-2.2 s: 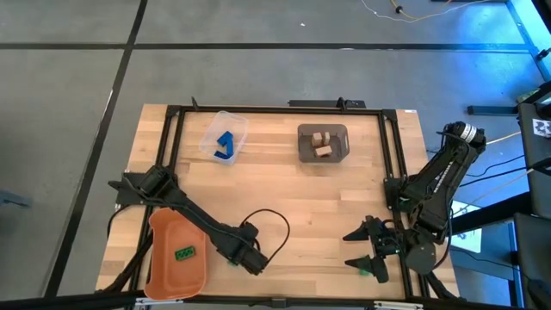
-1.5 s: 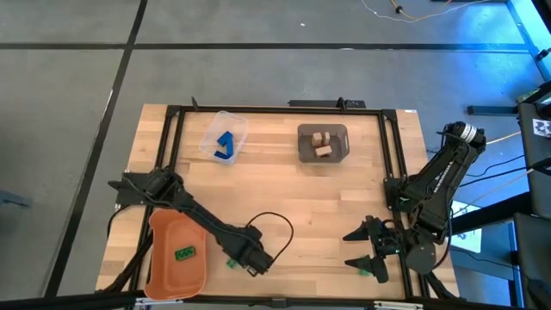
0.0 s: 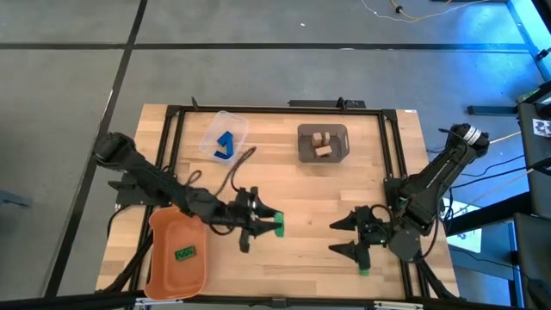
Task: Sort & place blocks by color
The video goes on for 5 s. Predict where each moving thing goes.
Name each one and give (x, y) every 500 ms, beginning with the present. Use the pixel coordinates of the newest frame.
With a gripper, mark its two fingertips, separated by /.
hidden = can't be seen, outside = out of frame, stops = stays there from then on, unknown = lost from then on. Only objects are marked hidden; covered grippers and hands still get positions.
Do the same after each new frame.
green toy brick: (279, 224) (249, 216) (219, 208) (181, 233) (177, 246) (180, 243) stops
robot's left gripper: (284, 217)/(283, 225) (270, 180)/(271, 187) (245, 180)/(246, 186) (180, 239)/(180, 246) (180, 235)/(182, 245) (183, 228)/(187, 244) (198, 222)/(206, 235) (236, 181)/(240, 196) (255, 164)/(259, 176) stops
robot's right gripper: (329, 247)/(330, 227) (307, 219)/(311, 199) (297, 193)/(303, 173) (296, 183)/(303, 166) (296, 183)/(303, 167) (296, 187)/(302, 170) (296, 192)/(301, 174) (310, 209)/(307, 194) (323, 236)/(321, 225) (346, 256)/(361, 252) (361, 273)/(381, 268)

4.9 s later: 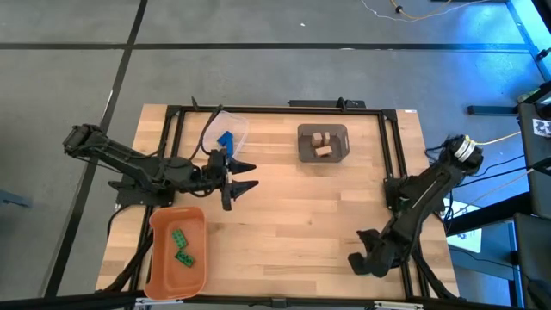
green toy brick: hidden hidden hidden (325, 234) (293, 196) (284, 181) (280, 187) (276, 184) (269, 177) (229, 189) (196, 224)
robot's left gripper: (257, 167)/(259, 182) (257, 160)/(260, 174) (257, 149)/(260, 162) (260, 161)/(262, 174) (267, 170)/(268, 182) (274, 173)/(274, 187) (279, 173)/(278, 186) (279, 176)/(278, 186) (275, 177)/(275, 181) (235, 182)/(236, 186) (182, 229)/(181, 234)
robot's right gripper: (362, 274)/(382, 269) (358, 270)/(376, 266) (358, 265)/(363, 264) (323, 245)/(325, 243) (287, 194)/(287, 190) (281, 190)/(282, 186) (277, 192)/(277, 187) (272, 189)/(272, 184) (275, 192)/(277, 181) (314, 190)/(320, 177) (317, 189)/(323, 175)

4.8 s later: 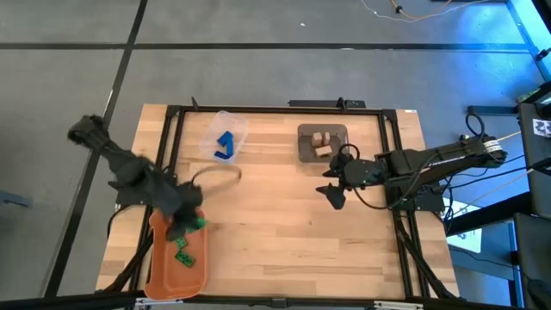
green toy brick: (196, 224) hidden hidden hidden hidden (177, 226) stops
robot's left gripper: (202, 222)/(201, 226) (183, 231)/(182, 238) (184, 232)/(183, 245) (215, 164)/(215, 177) (217, 144)/(217, 144) (236, 148)/(236, 148) (236, 149)/(236, 149) (221, 161)/(221, 161) (220, 169)/(220, 169) stops
robot's right gripper: (317, 190)/(323, 176) (317, 189)/(323, 175) (317, 189)/(323, 175) (316, 189)/(324, 176) (315, 188)/(323, 176) (319, 189)/(325, 176) (321, 187)/(327, 174) (321, 185)/(327, 175) (322, 184)/(328, 174) (344, 174)/(344, 174) (354, 182)/(354, 182)

